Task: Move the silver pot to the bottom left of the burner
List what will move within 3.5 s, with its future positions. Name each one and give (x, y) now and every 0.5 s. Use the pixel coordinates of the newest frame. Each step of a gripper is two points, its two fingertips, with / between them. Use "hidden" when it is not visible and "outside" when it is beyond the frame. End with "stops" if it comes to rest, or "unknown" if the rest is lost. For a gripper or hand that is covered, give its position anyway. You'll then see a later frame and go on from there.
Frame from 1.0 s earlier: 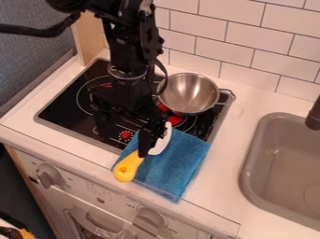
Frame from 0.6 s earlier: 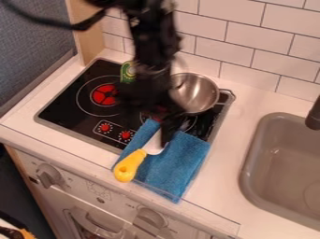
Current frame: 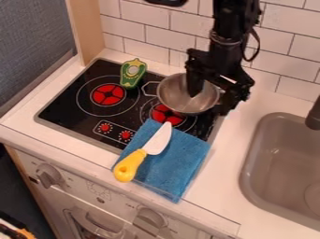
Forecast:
silver pot: (188, 93) (188, 94) (186, 94) (183, 92) (149, 78) (84, 94) (66, 94) (58, 95)
black robot gripper: (193, 96)/(223, 114) (186, 111)/(212, 129) (189, 111)/(204, 126) (197, 100)/(203, 106) (165, 84)/(169, 87) (99, 99)/(104, 103) (81, 103)/(86, 107) (69, 102)/(78, 111)

